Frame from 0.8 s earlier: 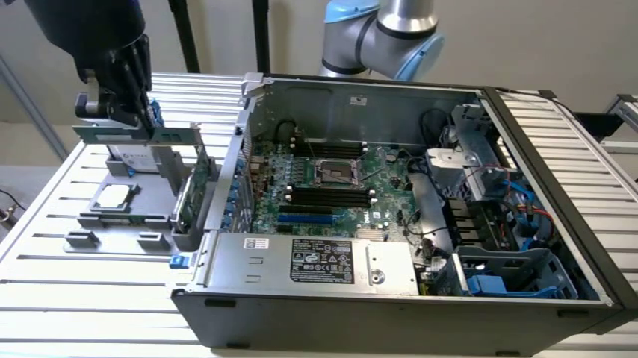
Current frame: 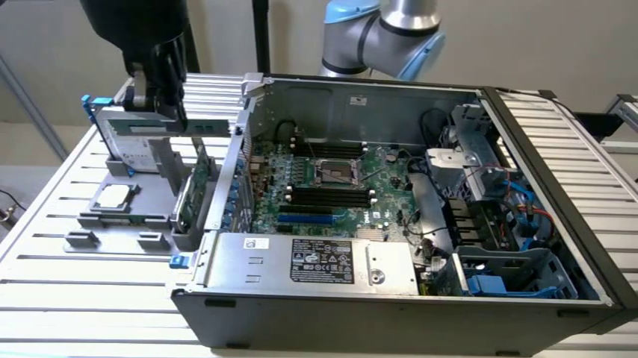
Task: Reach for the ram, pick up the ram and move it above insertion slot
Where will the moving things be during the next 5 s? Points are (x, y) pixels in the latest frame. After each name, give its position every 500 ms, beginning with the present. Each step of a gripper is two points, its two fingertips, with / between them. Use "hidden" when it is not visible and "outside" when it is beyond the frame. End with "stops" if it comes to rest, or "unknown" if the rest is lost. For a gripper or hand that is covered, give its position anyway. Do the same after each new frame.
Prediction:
green RAM stick: (168, 127) (188, 126) (208, 125) (228, 124) (247, 123) (259, 120) (271, 117) (283, 114) (295, 111) (310, 113) (324, 114)
gripper: (181, 127)/(181, 129) (201, 125)/(201, 127) (221, 125)/(221, 127) (241, 124)/(241, 127) (259, 124)/(259, 126) (270, 119)/(270, 121) (279, 114)/(279, 116) (289, 112)/(289, 114) (304, 112)/(304, 114) (321, 113)/(321, 115) (334, 115)/(334, 116)

